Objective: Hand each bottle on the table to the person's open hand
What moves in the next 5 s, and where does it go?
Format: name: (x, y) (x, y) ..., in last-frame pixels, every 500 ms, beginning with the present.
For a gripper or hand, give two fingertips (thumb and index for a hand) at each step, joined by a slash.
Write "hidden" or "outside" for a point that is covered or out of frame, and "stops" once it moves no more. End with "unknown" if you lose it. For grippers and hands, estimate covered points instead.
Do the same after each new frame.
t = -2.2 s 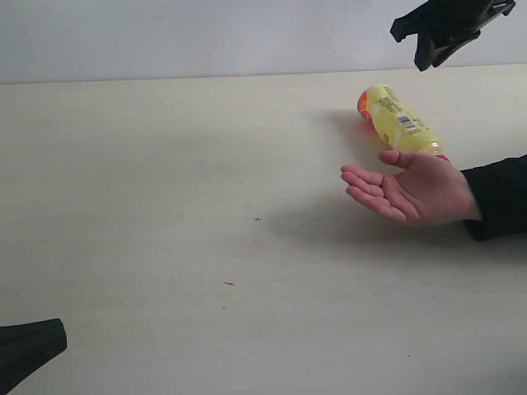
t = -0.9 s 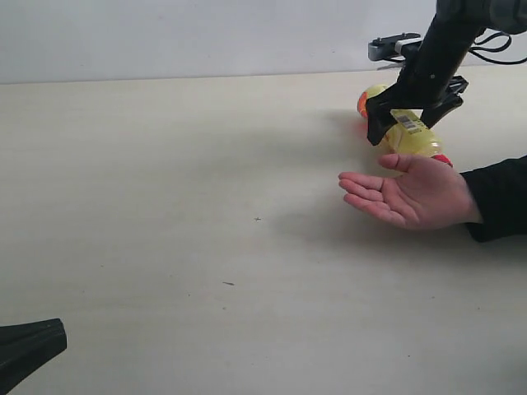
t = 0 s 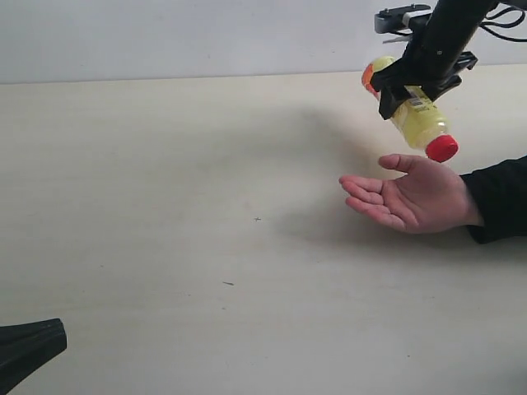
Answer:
yellow bottle with red cap: (408, 105) (417, 77) (414, 70) (412, 106) (410, 143) (409, 172) (409, 173) (405, 177) stops
person's hand: (380, 161)/(340, 179) (378, 165)/(340, 183) (378, 163)/(341, 180) (381, 161)/(343, 178) (383, 160)/(345, 175) (385, 159)/(347, 173) (386, 159)/(347, 172) (387, 159)/(348, 172) (388, 159)/(351, 172) stops
robot's right gripper: (386, 119)/(420, 111) (392, 89)/(430, 82) (383, 74)/(428, 70) (407, 156)/(458, 154) (379, 162)/(427, 165) (374, 171)/(420, 173) (374, 172)/(420, 174) (371, 172)/(423, 174) (372, 152)/(426, 153) (426, 41)/(458, 42) (483, 6)/(484, 6)

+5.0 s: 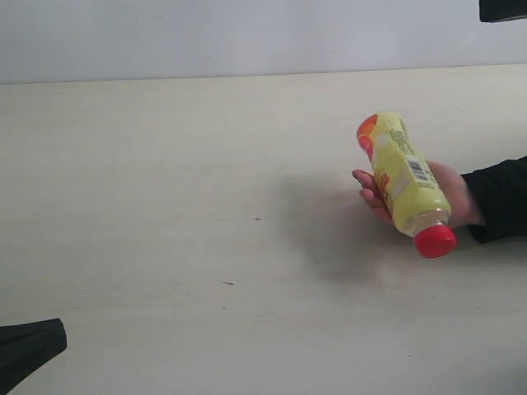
robot's left gripper: (62, 338)/(62, 339) (62, 338)/(62, 339) (62, 338)/(62, 339) (62, 338)/(62, 339) (62, 338)/(62, 339) (62, 338)/(62, 339) (62, 338)/(62, 339) (62, 338)/(62, 339) (62, 338)/(62, 339) (30, 283)/(31, 284) outside
robot's right gripper: (483, 6)/(484, 6) outside outside outside outside outside outside stops

